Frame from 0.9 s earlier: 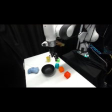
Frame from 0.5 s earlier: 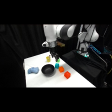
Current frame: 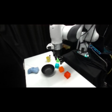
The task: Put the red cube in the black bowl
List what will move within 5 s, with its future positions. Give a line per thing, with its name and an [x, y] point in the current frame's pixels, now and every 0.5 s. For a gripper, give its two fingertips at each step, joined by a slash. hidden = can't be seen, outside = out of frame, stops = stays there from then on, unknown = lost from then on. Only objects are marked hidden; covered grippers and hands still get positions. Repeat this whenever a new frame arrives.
red cube: [67, 75] [67, 75] [67, 75] [67, 75] [67, 75] [67, 75] [67, 75] [67, 75] [68, 73] [65, 68] [58, 63]
gripper: [56, 60]/[61, 64] [62, 63]/[67, 68] [66, 66]/[72, 72] [66, 68]/[71, 74] [66, 70]/[71, 76] [65, 72]/[70, 77] [65, 74]/[70, 79] [65, 75]/[68, 78] [66, 72]/[69, 76] [64, 68]/[67, 71] [57, 63]/[58, 66]

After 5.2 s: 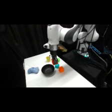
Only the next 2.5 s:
red cube: [55, 61] [51, 63] [48, 65] [48, 67] [48, 70] [48, 71]
gripper: [54, 61]/[55, 64] [49, 61]/[50, 64] [47, 64]/[48, 67] [47, 66]/[48, 69] [46, 64]/[47, 69] [46, 59]/[47, 64]

